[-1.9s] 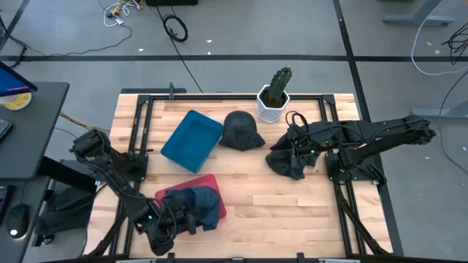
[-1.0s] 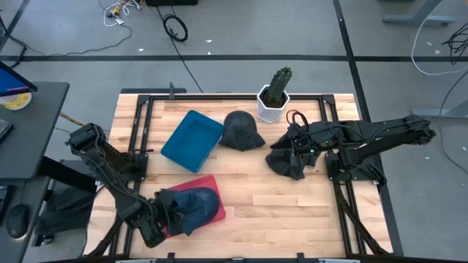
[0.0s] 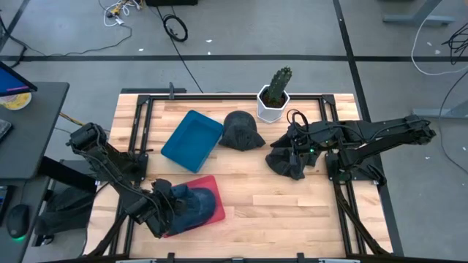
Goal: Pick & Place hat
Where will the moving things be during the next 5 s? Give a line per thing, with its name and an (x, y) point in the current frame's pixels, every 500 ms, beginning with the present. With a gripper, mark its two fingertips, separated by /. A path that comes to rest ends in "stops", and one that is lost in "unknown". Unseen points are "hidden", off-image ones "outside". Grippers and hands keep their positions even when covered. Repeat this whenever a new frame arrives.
robot's left gripper: (173, 201)/(174, 201) (177, 215)/(179, 216) (170, 214)/(176, 216) (165, 212)/(170, 212) (184, 168)/(184, 170) (192, 152)/(193, 156) (207, 150)/(211, 154) (209, 151)/(213, 155) (211, 138)/(215, 142) (213, 133)/(217, 136) (213, 133)/(218, 136)
robot's right gripper: (270, 155)/(271, 146) (270, 156)/(271, 147) (272, 157)/(274, 148) (282, 159)/(284, 151) (294, 148)/(298, 140) (298, 134)/(301, 127) (296, 132)/(299, 126) (299, 132)/(303, 128) (297, 136)/(301, 132) (296, 137)/(300, 133) (297, 138)/(298, 137)

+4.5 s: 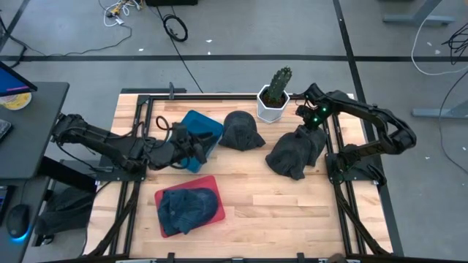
dark gray cap: (290, 155) (288, 156) (287, 157) (286, 158) (285, 159) (285, 159) (284, 159) (282, 161) (286, 156) (278, 136) (269, 110)
robot's right gripper: (296, 137)/(300, 133) (297, 138)/(298, 137) (301, 139)/(301, 139) (300, 138)/(302, 137) (294, 142)/(300, 138) (295, 144)/(300, 140) (292, 146)/(297, 143) (294, 145)/(294, 144) (297, 140)/(297, 140) (300, 126)/(300, 126) (301, 98)/(301, 98)

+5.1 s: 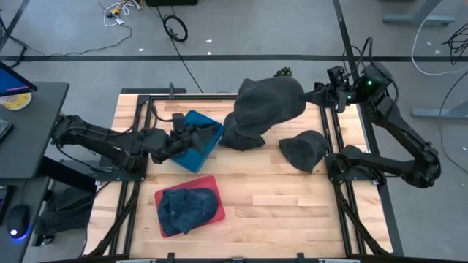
dark gray cap: (268, 104) (259, 108) (251, 111) (244, 118) (239, 129) (214, 130) (194, 131) (195, 129) (193, 129) (192, 133) (195, 132)
robot's left gripper: (217, 123)/(220, 125) (221, 116)/(222, 120) (232, 119)/(232, 125) (232, 119)/(230, 124) (227, 118)/(227, 118) (211, 106)/(211, 106) (201, 112)/(201, 112) (201, 111)/(201, 111) (196, 114)/(196, 114) (197, 121)/(197, 121) (199, 119)/(199, 119)
robot's right gripper: (299, 97)/(299, 97) (291, 97)/(291, 97) (281, 100)/(280, 100) (271, 104)/(271, 104) (272, 111)/(270, 109) (280, 121)/(276, 114) (280, 125)/(276, 120) (278, 127)/(276, 123) (278, 129)/(276, 126) (275, 123)/(274, 120) (275, 124)/(274, 120)

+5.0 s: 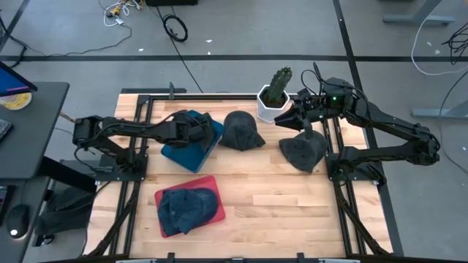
dark gray cap: (195, 132) (197, 133) (199, 134) (201, 134) (204, 134) stops
robot's left gripper: (199, 119)/(199, 119) (201, 127)/(201, 127) (198, 129)/(198, 129) (198, 129)/(198, 129) (201, 132)/(201, 132) (202, 131)/(208, 128) (200, 128)/(212, 125) (197, 135)/(208, 130) (186, 136)/(197, 134) (197, 119)/(204, 121) (198, 117)/(205, 120)
robot's right gripper: (275, 124)/(274, 120) (276, 125)/(275, 121) (276, 125)/(275, 121) (275, 124)/(275, 120) (275, 124)/(275, 120) (276, 127)/(276, 122) (276, 127)/(276, 121) (280, 127)/(281, 122) (287, 123)/(291, 119) (302, 130)/(308, 127) (294, 144)/(300, 141)

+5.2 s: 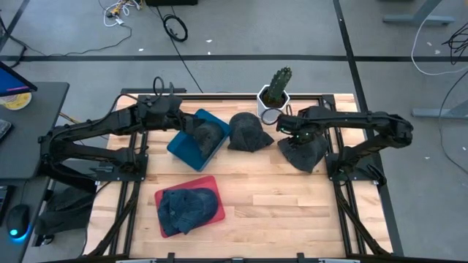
dark gray cap: (304, 150) (304, 150) (304, 150) (303, 150) (289, 146) (269, 135) (255, 130) (247, 136) (244, 141) stops
robot's left gripper: (198, 117)/(205, 120) (198, 116)/(205, 120) (198, 113)/(205, 116) (197, 112)/(205, 114) (197, 113)/(205, 113) (206, 117)/(210, 114) (225, 124)/(226, 119) (236, 129)/(238, 121) (240, 132)/(242, 125) (247, 131)/(249, 124) (249, 128)/(249, 127)
robot's right gripper: (291, 147)/(300, 143) (288, 159)/(299, 154) (291, 162)/(300, 157) (292, 160)/(293, 159) (289, 150)/(289, 150) (276, 132)/(276, 132) (264, 126)/(264, 126) (253, 133)/(253, 133) (246, 138)/(246, 138) (245, 139)/(245, 139) (246, 143)/(246, 143)

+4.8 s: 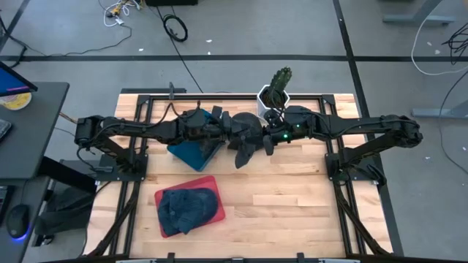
dark gray cap: (243, 143) (244, 142) (222, 145) (200, 148) (184, 150) (191, 148) (193, 146) (197, 146) (202, 144) (206, 143) (196, 148)
robot's left gripper: (248, 129)/(249, 126) (246, 125)/(246, 125) (213, 123)/(213, 123) (183, 126)/(183, 126) (183, 138)/(183, 138) (192, 138)/(192, 138) (194, 134)/(194, 134) (199, 136)/(199, 136) (201, 134)/(201, 134) (213, 131)/(213, 131) (196, 146)/(196, 146)
robot's right gripper: (246, 140)/(246, 140) (250, 152)/(249, 148) (261, 154)/(259, 146) (260, 152)/(259, 145) (259, 148)/(259, 142) stops

